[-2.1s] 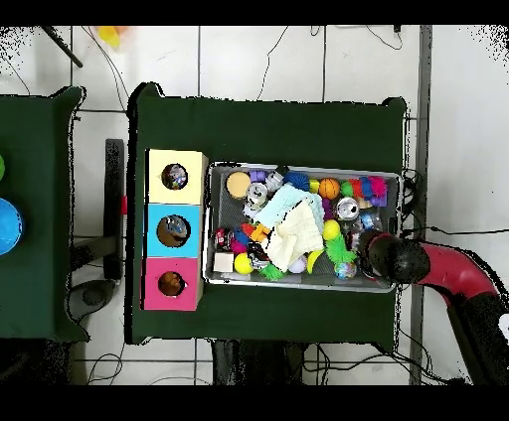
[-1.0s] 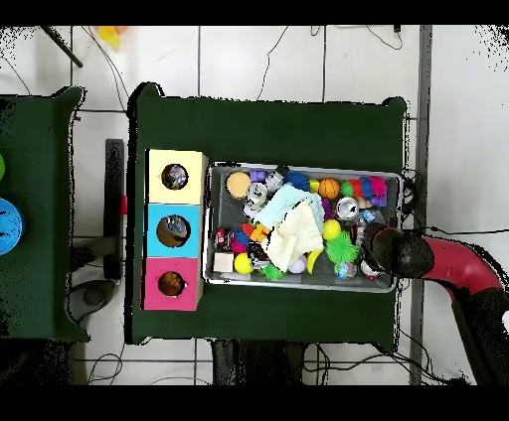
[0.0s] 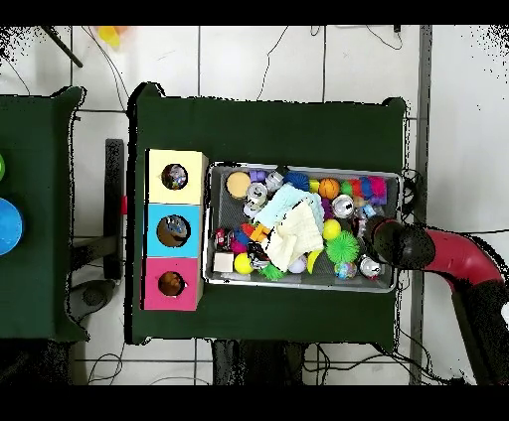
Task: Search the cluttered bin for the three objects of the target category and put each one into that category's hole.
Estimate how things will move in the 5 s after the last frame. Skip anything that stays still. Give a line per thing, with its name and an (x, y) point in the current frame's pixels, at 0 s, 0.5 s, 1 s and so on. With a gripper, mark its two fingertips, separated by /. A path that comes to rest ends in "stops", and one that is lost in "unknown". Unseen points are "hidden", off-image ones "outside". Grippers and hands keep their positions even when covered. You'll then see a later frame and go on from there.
gripper: (356, 220)/(370, 221) (355, 216)/(369, 217) (356, 216)/(368, 217) (361, 216)/(361, 216) (361, 215)/(361, 215) (365, 217)/(365, 217) (370, 214)/(370, 214) (359, 211)/(374, 211) (353, 209)/(369, 208) (339, 216)/(354, 212) (333, 216)/(347, 209)

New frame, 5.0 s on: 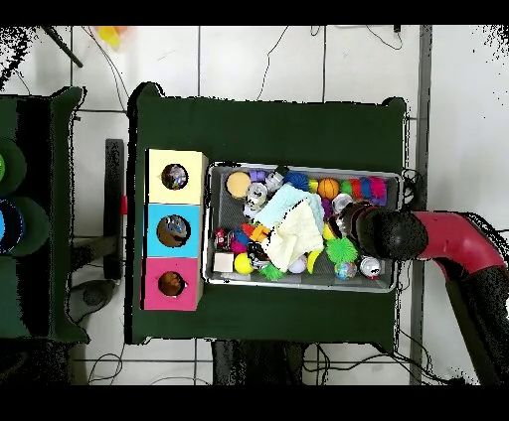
gripper: (333, 216)/(346, 209) (336, 212)/(350, 205) (354, 198)/(367, 190) (355, 187)/(368, 179) (346, 181)/(358, 173) (347, 182)/(358, 173) (348, 182)/(360, 173) (364, 180)/(376, 172) (374, 184)/(386, 175) (377, 198)/(389, 190) (372, 211)/(384, 203)

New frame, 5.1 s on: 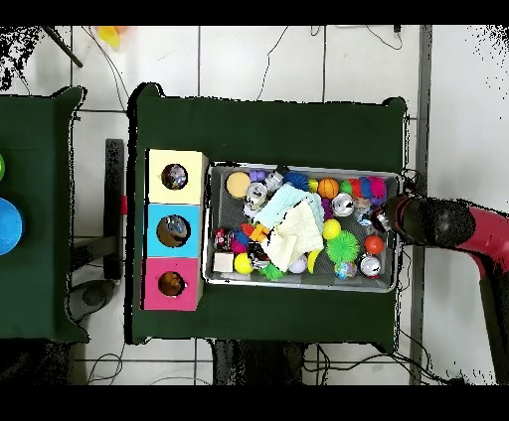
gripper: (371, 212)/(383, 203) (361, 217)/(372, 208) (353, 219)/(364, 211) (352, 217)/(363, 208) (359, 211)/(371, 203) (369, 209)/(381, 201) (379, 219)/(391, 210) (365, 234)/(376, 224) (345, 238)/(355, 228) (336, 230)/(347, 220) (342, 230)/(354, 221)

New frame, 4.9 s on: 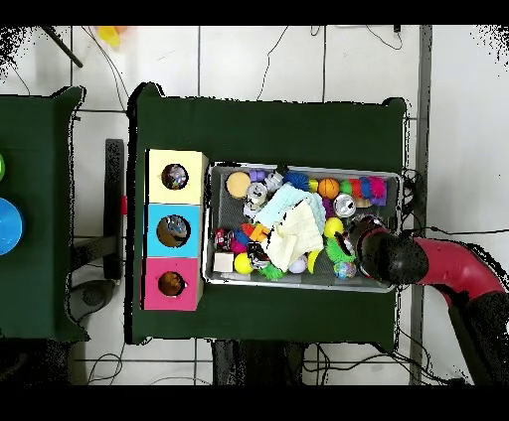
gripper: (342, 230)/(354, 221) (334, 241)/(348, 235) (312, 249)/(326, 245) (309, 263)/(324, 261) (315, 266)/(329, 264) (336, 267)/(351, 268) (340, 270)/(355, 270) (336, 259)/(350, 259) (334, 253)/(349, 252) (337, 252)/(352, 251) (349, 247)/(364, 245)

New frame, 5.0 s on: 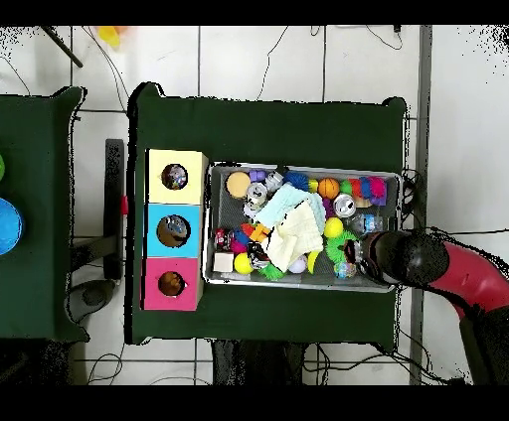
gripper: (349, 247)/(364, 245) (355, 237)/(370, 235) (362, 214)/(377, 211) (363, 207)/(377, 202) (362, 212)/(376, 208) (361, 217)/(374, 212) (358, 221)/(371, 216) (358, 220)/(371, 215) (364, 214)/(364, 214) (364, 209)/(364, 209) (359, 213)/(371, 208)

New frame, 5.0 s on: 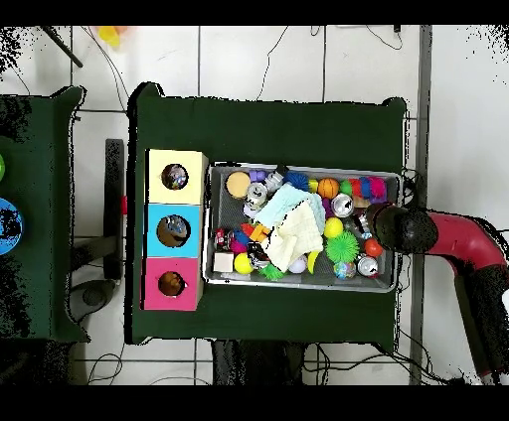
gripper: (359, 213)/(371, 208) (357, 219)/(370, 212) (361, 224)/(374, 218) (367, 233)/(381, 226) (347, 233)/(359, 226) (341, 229)/(352, 220) (341, 229)/(351, 219) (338, 226)/(348, 216) (345, 214)/(356, 204) (342, 209)/(352, 200) (347, 204)/(347, 204)

